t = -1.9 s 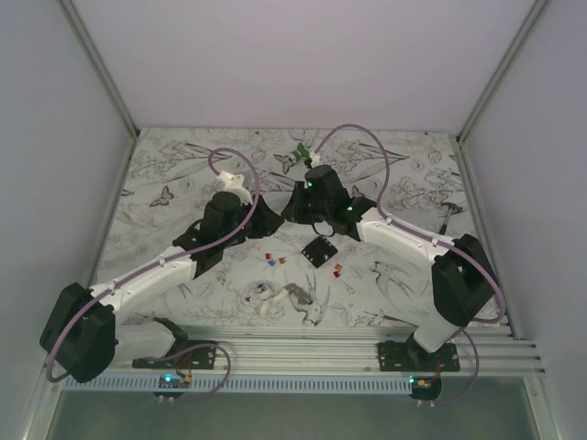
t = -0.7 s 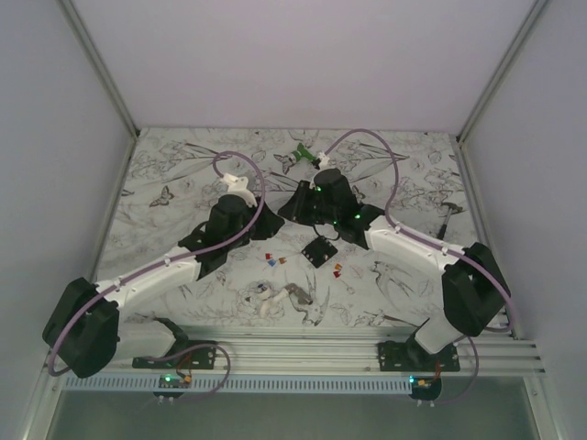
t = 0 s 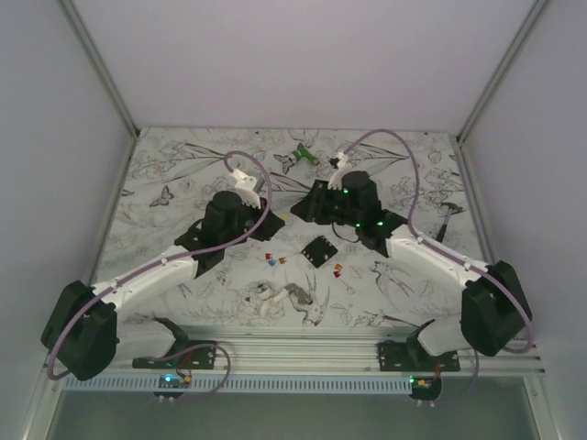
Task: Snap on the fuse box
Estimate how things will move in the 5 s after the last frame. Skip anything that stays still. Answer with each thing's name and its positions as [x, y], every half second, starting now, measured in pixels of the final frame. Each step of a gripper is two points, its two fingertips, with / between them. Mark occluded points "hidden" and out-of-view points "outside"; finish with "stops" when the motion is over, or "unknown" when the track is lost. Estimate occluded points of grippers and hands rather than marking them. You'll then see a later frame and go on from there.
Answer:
black fuse box: [319, 251] [319, 251] [319, 251] [319, 251] [319, 251] [319, 251] [316, 251] [311, 252] [304, 252] [304, 250] [309, 250]
yellow blade fuse: [283, 217] [301, 223] [304, 227] [307, 231] hidden hidden hidden hidden hidden hidden hidden
left gripper: [284, 224]/[283, 220] [300, 229]/[300, 225] [304, 233]/[303, 229] [307, 237]/[307, 233] [306, 253]/[313, 240] [315, 259]/[332, 235] [316, 258]/[339, 231] [309, 255]/[337, 229] [296, 250]/[327, 229] [288, 249]/[318, 241] [286, 252]/[322, 247]
right gripper: [291, 209]/[293, 214] [311, 212]/[307, 222] [311, 219]/[309, 227] [310, 227]/[311, 232] [328, 222]/[330, 225] [348, 216]/[350, 221] [356, 214]/[359, 219] [358, 214]/[361, 219] [358, 215]/[361, 219] [356, 215]/[359, 220] [354, 218]/[357, 222]

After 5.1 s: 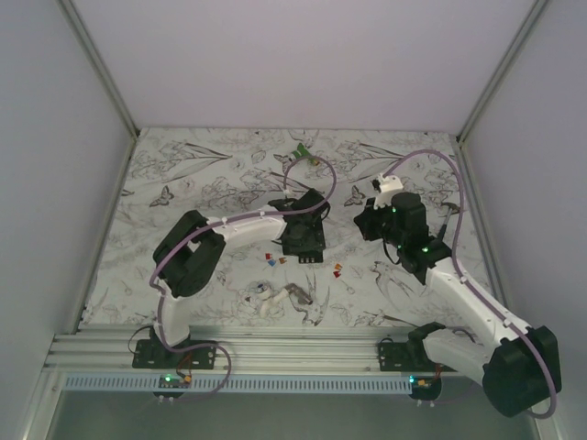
left gripper: [286, 253]/[323, 248] [287, 258]/[324, 252] [276, 252]/[302, 244] [271, 249]/[290, 240] [276, 251]/[294, 241] stops
right gripper: [354, 218]/[357, 223] [343, 228]/[346, 233] [323, 236]/[327, 238] [310, 241]/[314, 243] stops

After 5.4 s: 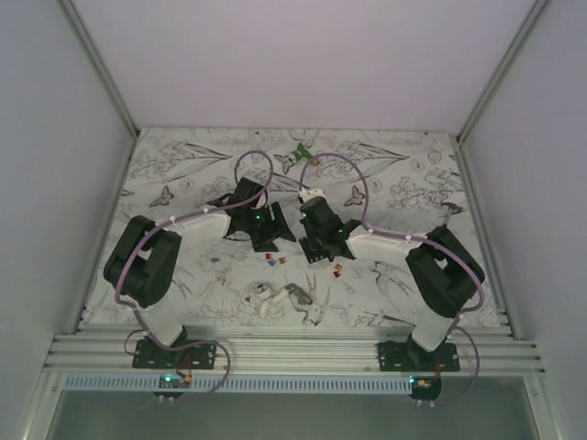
left gripper: [278, 251]/[296, 241] [278, 251]/[296, 241] [278, 251]/[296, 241] [278, 251]/[296, 241] [277, 250]/[296, 240] [277, 248]/[295, 239] [275, 247]/[294, 238] [269, 247]/[290, 237] [263, 248]/[287, 238] [258, 250]/[285, 240] [256, 250]/[284, 240]
right gripper: [311, 243]/[316, 245] [314, 249]/[318, 251] [315, 251]/[319, 252] [314, 250]/[319, 251] [314, 244]/[319, 245] [313, 239]/[318, 240] [313, 234]/[319, 236] [317, 233]/[326, 241] [323, 244]/[334, 250] [331, 263]/[343, 264] [336, 269]/[345, 268]

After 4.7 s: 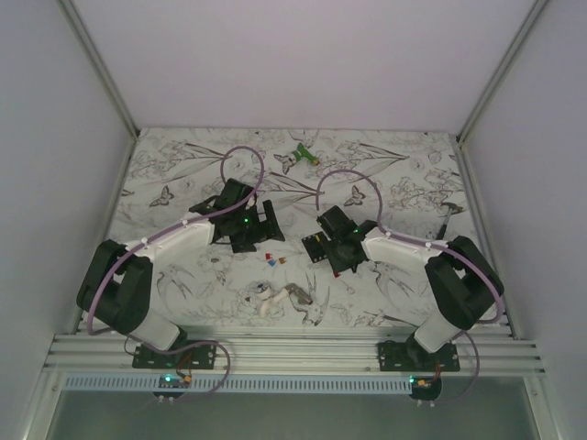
left gripper: [256, 250]/[284, 240] [256, 250]/[284, 240] [256, 250]/[284, 240] [257, 251]/[285, 241] [261, 251]/[287, 241] [285, 247]/[299, 240] [301, 244]/[304, 238] [272, 238]/[279, 233] [247, 233]/[257, 228] [236, 233]/[252, 229] [234, 237]/[252, 234]
right gripper: [334, 269]/[346, 269] [337, 268]/[345, 267] [338, 268]/[345, 267] [342, 268]/[347, 267] [341, 265]/[346, 265] [329, 248]/[333, 251] [319, 235]/[322, 240] [319, 234]/[324, 243] [318, 233]/[325, 246] stops

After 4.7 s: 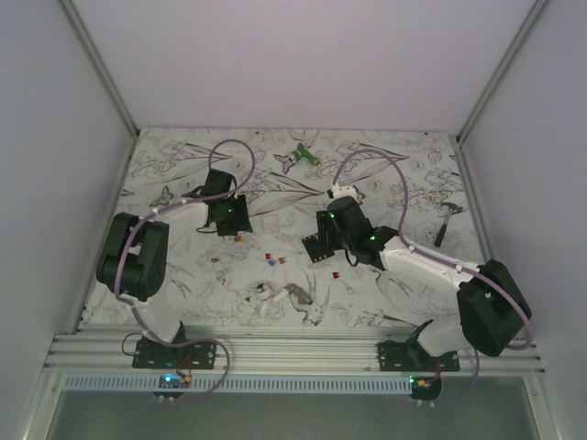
left gripper: [235, 235]/[252, 231] [233, 238]/[252, 236] [231, 242]/[251, 241] [235, 244]/[249, 243] [239, 246]/[247, 246] [247, 241]/[254, 241] [265, 234]/[270, 231] [278, 241]/[283, 237] [290, 250]/[295, 244] [277, 247]/[286, 244] [265, 244]/[277, 244]
right gripper: [318, 229]/[324, 247] [317, 229]/[324, 248] [316, 229]/[324, 248] [316, 229]/[322, 249] [314, 229]/[321, 249] [307, 233]/[314, 252] [294, 240]/[304, 255] [303, 235]/[313, 249] [315, 229]/[325, 243] [356, 240]/[371, 256] [396, 251]/[417, 270]

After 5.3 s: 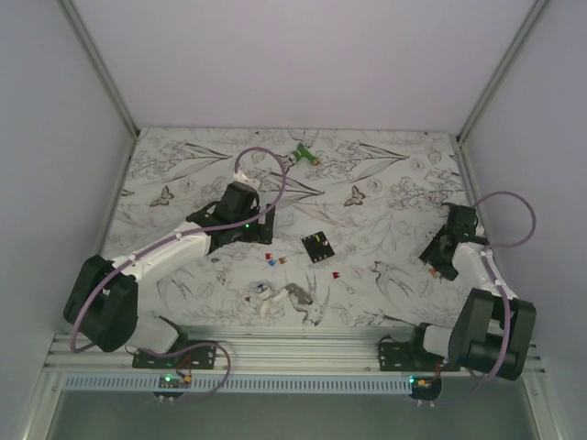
right gripper: [420, 258]/[445, 278] [419, 259]/[443, 277] [418, 261]/[441, 276] [421, 262]/[439, 275] [421, 263]/[438, 275] [422, 262]/[438, 275] [423, 263]/[437, 274] [413, 258]/[428, 266] [411, 250]/[429, 260] [423, 245]/[442, 258] [420, 254]/[440, 269]

